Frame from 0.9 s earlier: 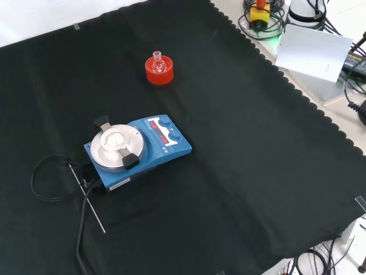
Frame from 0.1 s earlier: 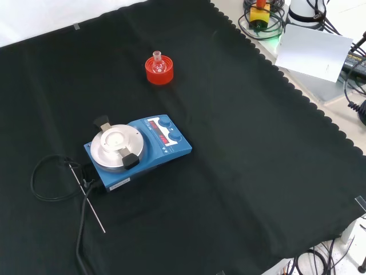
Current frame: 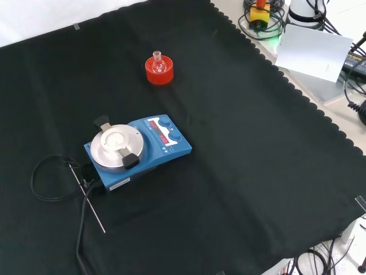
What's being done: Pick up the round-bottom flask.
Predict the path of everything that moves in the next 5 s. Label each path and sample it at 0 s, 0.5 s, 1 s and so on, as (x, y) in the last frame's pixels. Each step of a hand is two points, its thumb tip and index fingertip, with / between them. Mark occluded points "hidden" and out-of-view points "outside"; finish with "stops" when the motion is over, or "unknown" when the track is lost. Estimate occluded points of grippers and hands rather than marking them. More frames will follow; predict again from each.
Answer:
white five-fingered robot hand: outside outside outside (158, 10)/(132, 3) (163, 20)/(140, 14) (168, 34)/(147, 31) (169, 43)/(149, 40) (167, 43)/(146, 40) (166, 45)/(144, 42) (167, 51)/(144, 48) (168, 56)/(145, 53)

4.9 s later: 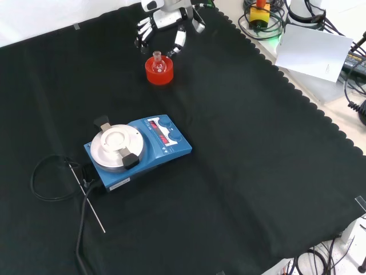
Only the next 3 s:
clear glass round-bottom flask: (158, 63) (158, 63) (158, 63) (159, 63) (159, 64) (157, 62) (155, 54)
white five-fingered robot hand: (168, 56)/(145, 53) (167, 57)/(146, 54) (165, 59)/(147, 55) (165, 60)/(151, 57) (164, 60)/(152, 57) (164, 59)/(151, 56) (161, 52)/(148, 48)

